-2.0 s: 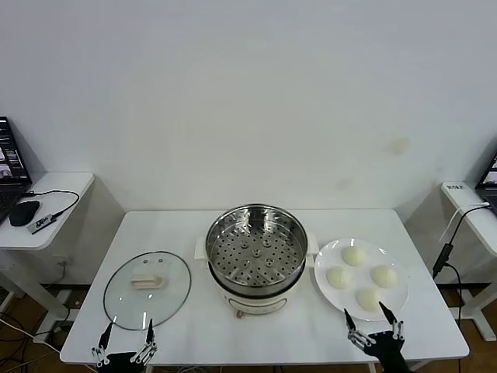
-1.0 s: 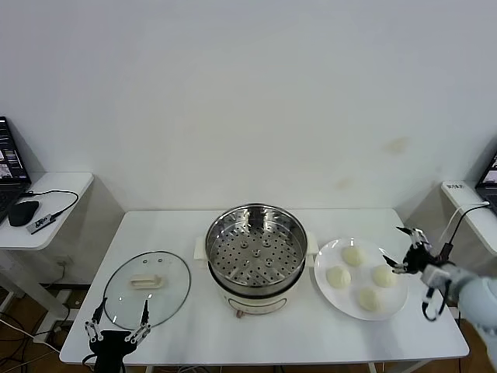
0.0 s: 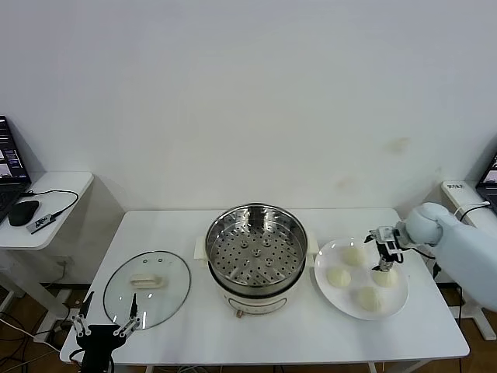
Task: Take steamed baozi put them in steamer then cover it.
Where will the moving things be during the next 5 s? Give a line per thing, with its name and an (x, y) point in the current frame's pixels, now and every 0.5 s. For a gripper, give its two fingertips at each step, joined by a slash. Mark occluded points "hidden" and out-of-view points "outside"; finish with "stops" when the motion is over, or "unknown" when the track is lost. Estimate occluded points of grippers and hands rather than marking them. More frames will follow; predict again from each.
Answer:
white baozi: (353, 256) (353, 256) (350, 253) (355, 238) (333, 207) (287, 201) (258, 218) (251, 226) stops
robot's left gripper: (96, 290)/(138, 292) (88, 288)/(130, 290) (85, 288)/(127, 290) (87, 287)/(129, 289) (92, 283)/(134, 286) (88, 276)/(131, 279) (87, 271)/(130, 273) (88, 269)/(132, 271) (89, 267)/(132, 270) (94, 265)/(137, 269) (93, 262)/(137, 267)
robot's right gripper: (365, 244)/(370, 269) (353, 243)/(359, 267) (351, 246)/(355, 264) (357, 235)/(360, 252) (333, 190)/(338, 209) (272, 193)/(284, 211) (249, 214)/(266, 226) (242, 224)/(261, 232) (244, 208)/(269, 223) (308, 202)/(326, 228) (350, 241)/(361, 271)

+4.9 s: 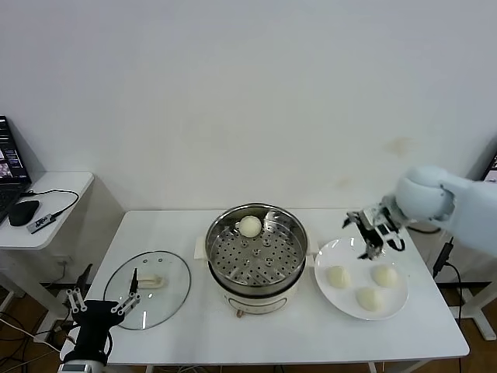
white baozi: (339, 277) (339, 277) (339, 274) (343, 258) (347, 243) (332, 222) (284, 215) (241, 237) (228, 248) stops
robot's right gripper: (347, 234)/(359, 263) (349, 257)/(358, 285) (338, 262)/(345, 288) (336, 269)/(340, 285) (347, 251)/(350, 267) (335, 206)/(339, 223) (275, 208)/(278, 225) (235, 235)/(237, 252) (228, 240)/(229, 257) (232, 227)/(237, 255) (283, 217)/(294, 245)

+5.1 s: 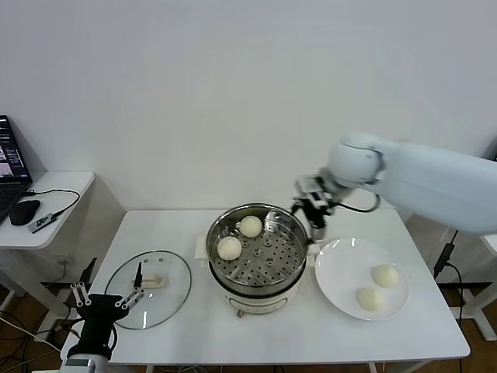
white baozi: (370, 298) (370, 298) (370, 298) (371, 297) (372, 293) (367, 264) (319, 233) (291, 230) (277, 246) (262, 262) (256, 269)
robot's left gripper: (96, 257)/(140, 261) (102, 260)/(145, 265) (101, 264)/(144, 269) (97, 264)/(140, 269) (96, 264)/(140, 268) (97, 263)/(140, 267) (95, 262)/(139, 267) (86, 261)/(131, 265) stops
robot's right gripper: (299, 219)/(310, 248) (357, 253)/(368, 283) (373, 283)/(383, 312) (370, 286)/(377, 311) (371, 289)/(376, 308) (366, 254)/(370, 274) (323, 209)/(329, 229) (267, 232)/(278, 251) (247, 255)/(264, 268) (248, 264)/(267, 274) (246, 257)/(274, 271)

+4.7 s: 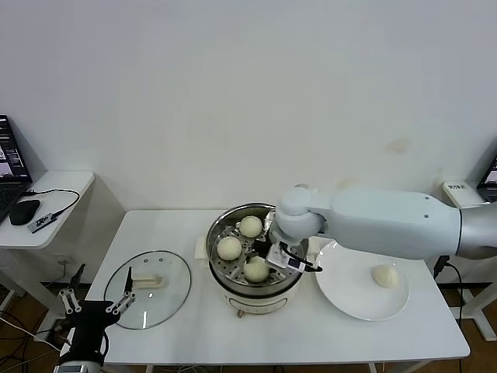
white baozi: (384, 276) (384, 276) (384, 276) (384, 276) (384, 276) (384, 276) (382, 268) (376, 247) (370, 226) (321, 224) (275, 232)
robot's left gripper: (86, 262)/(131, 265) (87, 261)/(132, 264) (91, 259)/(135, 263) (99, 261)/(142, 267) (98, 266)/(142, 272) (96, 268)/(140, 273) (95, 267)/(139, 272) (97, 267)/(140, 272) (102, 264)/(145, 270) (97, 264)/(141, 269) (90, 266)/(135, 270)
robot's right gripper: (249, 264)/(270, 275) (247, 248)/(274, 265) (295, 217)/(311, 245) (368, 234)/(376, 264) (397, 259)/(403, 287) (392, 264)/(396, 291) (386, 264)/(389, 284) (390, 257)/(392, 274) (369, 217)/(372, 236) (307, 201)/(310, 222) (279, 225)/(280, 245)

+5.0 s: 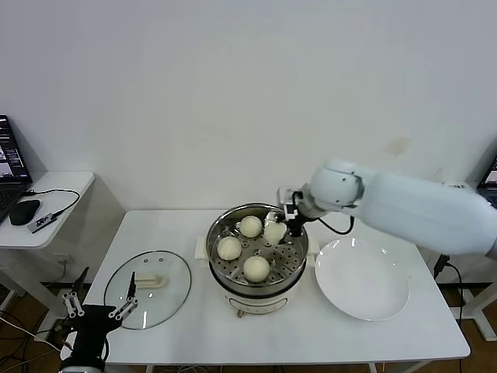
white baozi: (275, 232) (273, 239) (273, 243) stops
robot's left gripper: (90, 266)/(135, 270) (91, 267)/(135, 271) (91, 267)/(136, 271) (93, 266)/(138, 270) (96, 266)/(140, 269) (99, 267)/(136, 277) (119, 274)/(132, 293) (135, 271)/(141, 292) (142, 260)/(147, 280) (143, 250)/(148, 270) (143, 255)/(148, 267)
robot's right gripper: (279, 225)/(280, 245) (276, 235)/(276, 254) (277, 229)/(278, 256) (280, 213)/(275, 242) (293, 190)/(271, 214) (369, 204)/(337, 213) (427, 244)/(390, 244) (454, 267)/(414, 263) (464, 282)/(423, 276) (463, 287)/(422, 281) (459, 288)/(419, 282)

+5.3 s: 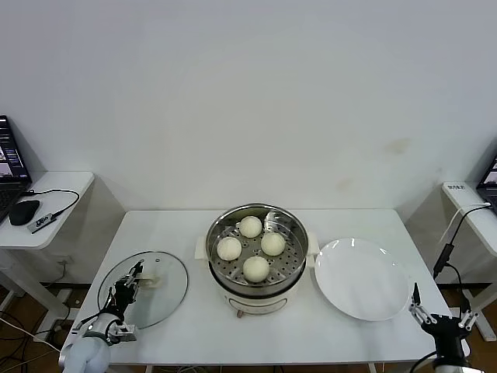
glass lid with cream handle: (143, 290) (133, 281) (115, 256) (150, 242) (200, 235) (239, 239) (253, 243) (257, 245) stops
robot's left gripper: (142, 260)/(144, 265) (132, 253)/(133, 255) (112, 226)/(113, 228) (145, 207)/(146, 209) (196, 200)/(197, 202) (233, 203)/(234, 205) (252, 206)/(253, 208) (255, 211)/(255, 214) (256, 213)/(256, 215) (256, 209)/(257, 224) (237, 214)/(248, 238)
robot's right gripper: (457, 287)/(417, 281) (448, 284)/(408, 279) (439, 284)/(400, 282) (425, 284)/(388, 283) (408, 285)/(374, 285) (400, 287)/(366, 289) (395, 287)/(361, 289) (393, 288)/(360, 290) (393, 288)/(359, 290) (392, 289)/(358, 291) (393, 292)/(360, 294)

